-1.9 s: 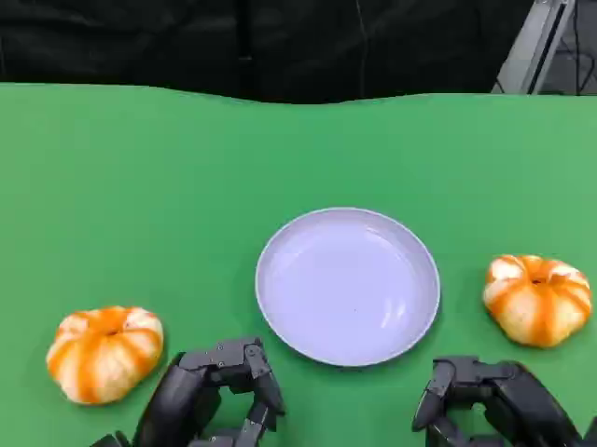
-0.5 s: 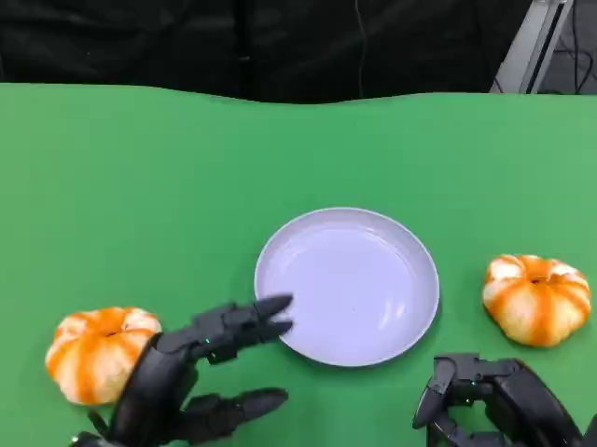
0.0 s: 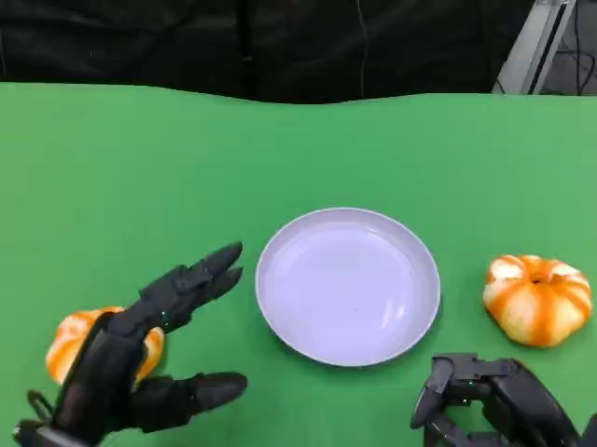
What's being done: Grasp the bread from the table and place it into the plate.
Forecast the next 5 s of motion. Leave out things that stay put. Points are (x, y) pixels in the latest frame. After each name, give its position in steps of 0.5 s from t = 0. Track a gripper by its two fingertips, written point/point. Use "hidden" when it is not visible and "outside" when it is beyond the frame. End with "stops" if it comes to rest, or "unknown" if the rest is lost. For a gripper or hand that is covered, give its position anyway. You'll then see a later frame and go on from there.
orange-striped bread: (104, 355) (104, 355) (104, 355) (104, 355) (104, 355) (105, 353) (115, 350) (117, 350) (115, 351) (127, 344) (160, 304)
left gripper: (247, 382)/(242, 244) (136, 389)/(136, 243) (91, 424)/(90, 292) (104, 424)/(110, 319) (103, 407)/(114, 315) (97, 396)/(116, 312) (104, 391)/(135, 315) (110, 388)/(140, 317) (107, 390)/(125, 333) (124, 391)/(136, 333) (158, 361)/(166, 298)

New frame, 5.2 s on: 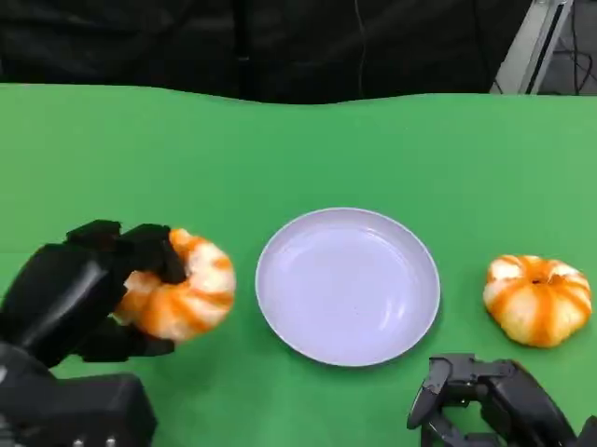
orange-striped bread: (175, 285) (229, 267) (275, 260) (309, 256) (328, 256) (357, 265) (363, 270) (348, 269) (344, 257) (343, 250) (343, 260)
left gripper: (174, 346)/(180, 281) (229, 329)/(235, 264) (272, 319)/(281, 256) (305, 314)/(314, 251) (324, 312)/(333, 251) (345, 313)/(362, 260) (344, 312)/(372, 266) (325, 306)/(364, 265) (322, 295)/(358, 249) (326, 283)/(353, 237) (340, 277)/(352, 252)
right gripper: (425, 420)/(409, 427) (422, 419)/(406, 426) (421, 419)/(404, 426) (418, 419)/(401, 426) (414, 420)/(397, 428) stops

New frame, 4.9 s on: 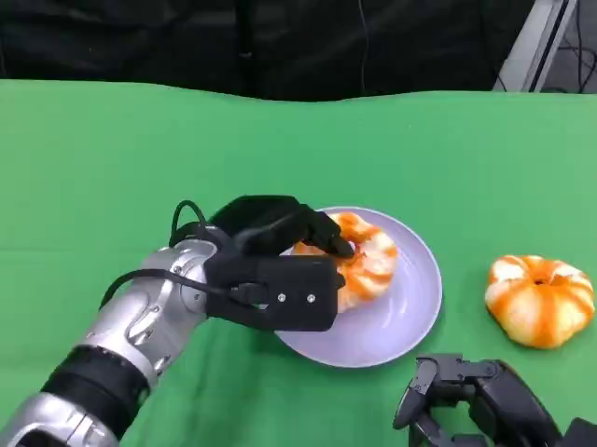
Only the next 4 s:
left gripper: (343, 280)/(353, 253) (329, 260)/(349, 244) (312, 249)/(338, 226) (271, 306)/(294, 245) (229, 363)/(250, 264) (224, 382)/(252, 316) (228, 390)/(266, 376) (234, 400)/(269, 416) (239, 407)/(260, 424)
right gripper: (412, 420)/(395, 427) (412, 420)/(394, 427) (410, 420)/(392, 428) (413, 422)/(395, 430) (416, 424)/(398, 433) (417, 426)/(399, 434) (417, 427)/(400, 435) stops

